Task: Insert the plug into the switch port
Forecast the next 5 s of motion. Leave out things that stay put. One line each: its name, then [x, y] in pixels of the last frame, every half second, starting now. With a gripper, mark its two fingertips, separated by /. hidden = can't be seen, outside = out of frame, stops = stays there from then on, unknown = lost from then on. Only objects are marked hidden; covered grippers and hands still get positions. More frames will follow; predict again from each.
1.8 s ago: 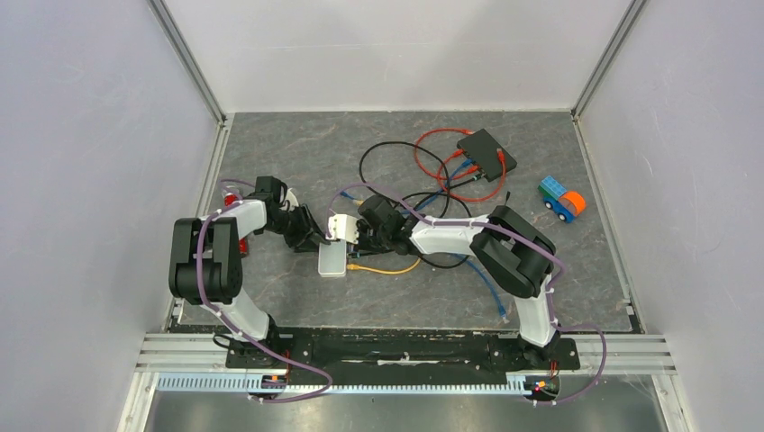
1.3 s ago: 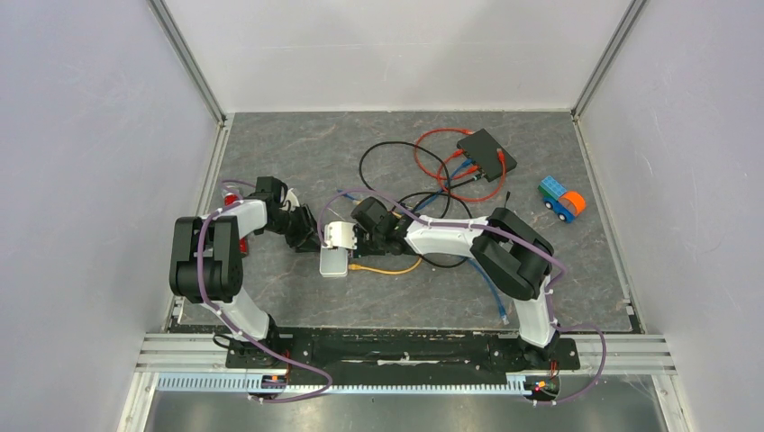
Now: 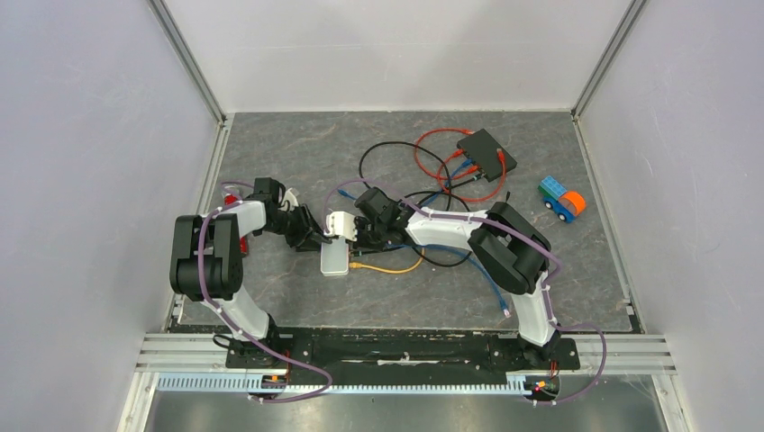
small white network switch: [334, 257] [334, 255] [335, 254] [336, 250] [329, 250] [316, 249] [309, 235] [315, 206] [316, 204] [316, 215] [316, 215]
yellow ethernet cable: [394, 243] [394, 243] [394, 243] [394, 242] [388, 240] [377, 237] [368, 233] stops
blue ethernet cable: [438, 263] [438, 263] [438, 263] [437, 263] [430, 261] [418, 257] [411, 252] [409, 250] [408, 253] stops
robot's left gripper: [324, 248]/[331, 241] [325, 247]/[332, 241] [327, 245]/[333, 239] [331, 239]/[337, 234] [329, 238]/[336, 234] [300, 229]/[319, 221] [274, 229]/[300, 215] [271, 236]/[295, 218] [275, 240]/[298, 222] [310, 244]/[330, 234] [328, 246]/[348, 242]
robot's right gripper: [362, 244]/[362, 244] [361, 244]/[361, 243] [359, 243]/[359, 242] [360, 240]/[360, 239] [360, 238]/[360, 237] [336, 242]/[336, 242] [336, 228]/[336, 228] [335, 203]/[336, 203] [337, 213]/[344, 212] [417, 187]/[430, 186] [494, 200]/[503, 199]

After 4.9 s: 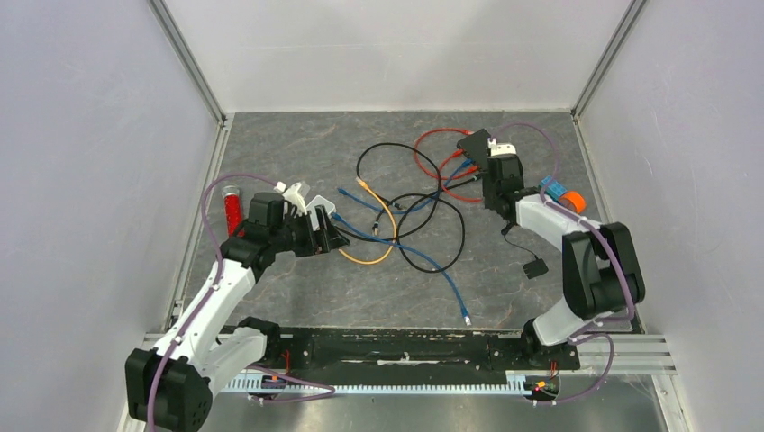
black power adapter with plug: [521, 245] [521, 245] [521, 245] [514, 244] [504, 243] [493, 242] [470, 239] [454, 237] [444, 236] stops
robot's left gripper: [327, 245]/[347, 241] [328, 247]/[349, 244] [326, 248]/[347, 245] [323, 247]/[345, 245] [324, 243]/[345, 241] [340, 234]/[357, 228] [365, 220]/[379, 214] [392, 226]/[402, 221] [397, 227]/[400, 225] [399, 231]/[399, 231] [398, 232]/[398, 232]
robot's right gripper: [491, 198]/[501, 197] [502, 197]/[510, 197] [506, 193]/[514, 193] [509, 193]/[514, 194] [504, 201]/[504, 201] [453, 197]/[454, 197] [420, 211]/[420, 210] [401, 227]/[401, 226] [401, 227]/[401, 227] [404, 233]/[405, 227] [404, 241]/[406, 234]

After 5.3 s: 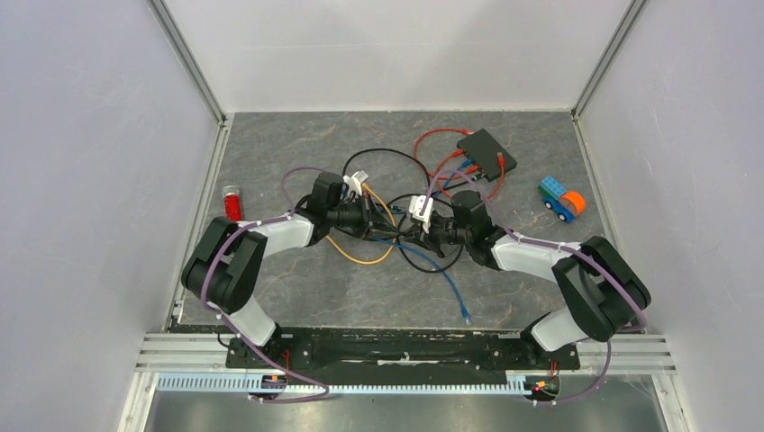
small white network switch: hidden hidden [316, 215] [316, 215] [316, 216] [315, 227] [316, 237] [310, 240] stops
yellow ethernet cable: [364, 229] [364, 229] [364, 229] [364, 229] [364, 230] [359, 244] [357, 257] stops
blue ethernet cable: [409, 257] [409, 257] [409, 257] [409, 257] [410, 258] [413, 268] stops
black power adapter with plug: [443, 237] [450, 236] [456, 235] [456, 235] [457, 234] [463, 222] [432, 214] [413, 225] [394, 235] stops
robot's left gripper: [398, 232]/[398, 232] [393, 232]/[398, 229] [338, 219]/[348, 213] [337, 220]/[343, 215] [339, 220]/[342, 218] [337, 237]/[339, 236] [336, 250]/[342, 249] [308, 225]/[331, 216] [275, 245]/[294, 231] [285, 259]/[297, 246] [302, 273]/[312, 261]
robot's right gripper: [403, 238]/[404, 234] [402, 231]/[402, 230] [421, 208]/[421, 208] [416, 209]/[416, 208] [417, 210]/[417, 210] [432, 155]/[432, 154] [404, 188]/[404, 188] [385, 202]/[385, 202] [350, 221]/[350, 220] [343, 227]/[342, 226] [348, 224]/[348, 224]

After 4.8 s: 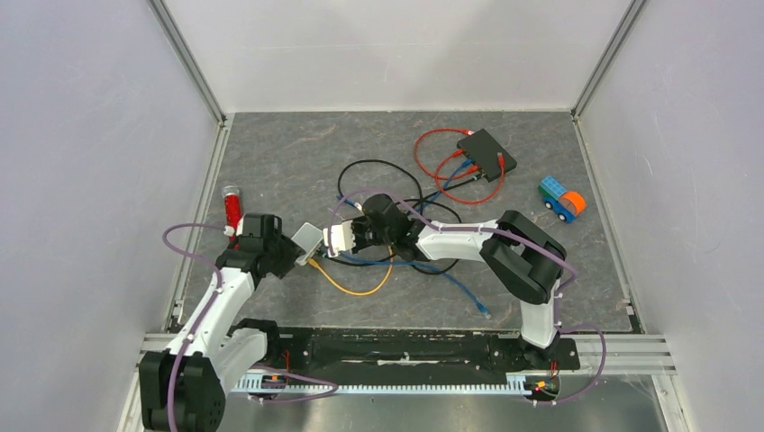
small white network switch: [304, 242] [308, 242] [307, 236] [307, 237] [310, 239] [326, 239] [340, 239] [342, 242] stops
yellow ethernet cable: [358, 255] [361, 254] [361, 251] [360, 251] [359, 254] [363, 262] [366, 270] [368, 271] stops
blue ethernet cable: [412, 272] [411, 272] [409, 270] [410, 270] [411, 271] [420, 275] [430, 278] stops
black ethernet cable: [398, 221] [398, 221] [398, 221] [398, 221] [398, 221] [402, 226] [406, 230] stops
black power adapter with plug: [394, 239] [395, 240] [398, 241] [399, 242] [399, 242] [409, 243] [418, 245] [417, 248] stops
robot's left gripper: [293, 263]/[302, 251] [305, 277]/[315, 266] [304, 267]/[315, 255] [309, 261]/[317, 251] [314, 260]/[316, 258] [325, 262]/[327, 261] [329, 266]/[331, 266] [332, 271]/[334, 271] stops
robot's right gripper: [348, 226]/[348, 225] [349, 225]/[349, 224] [353, 225]/[353, 225] [355, 229]/[355, 228] [355, 228]/[355, 228] [362, 226]/[361, 225] [368, 220]/[368, 219] [367, 232]/[367, 231] stops

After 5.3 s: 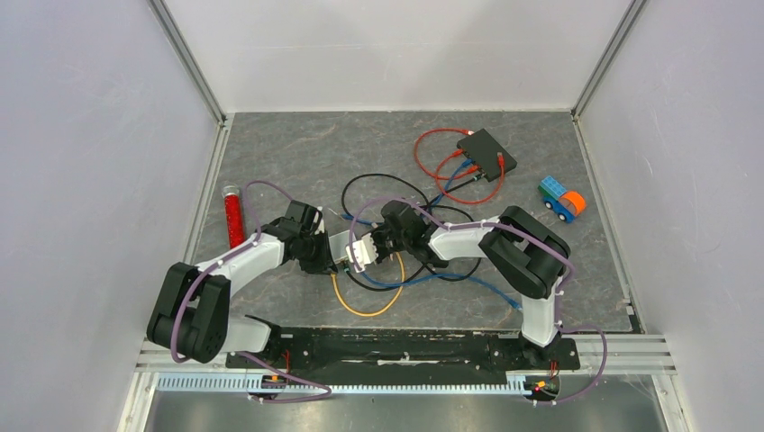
robot's left gripper: [333, 272]/[335, 271] [333, 271]/[335, 271] [333, 272]/[335, 272] [333, 272]/[335, 272] [332, 273]/[334, 273] [330, 274]/[333, 274] [324, 258]/[340, 256] [308, 261]/[327, 251] [319, 263]/[331, 255] [327, 269]/[337, 263] [331, 269]/[334, 267]

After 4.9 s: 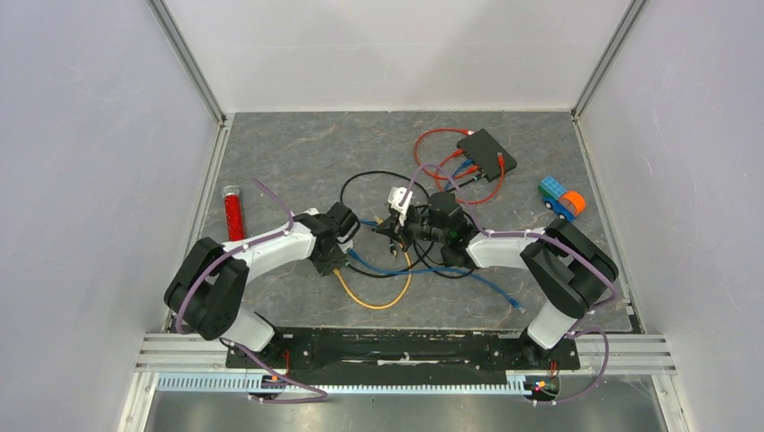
small white network switch: [335, 248] [341, 238] [346, 226] [348, 226] [348, 226] [347, 227] [346, 228] [345, 230] stops
robot's left gripper: [329, 270]/[335, 267] [334, 261]/[334, 261] [339, 248]/[339, 248] [342, 247]/[342, 247] [343, 248]/[343, 248] [341, 249]/[341, 249] [340, 250]/[340, 250] [338, 253]/[338, 253] stops

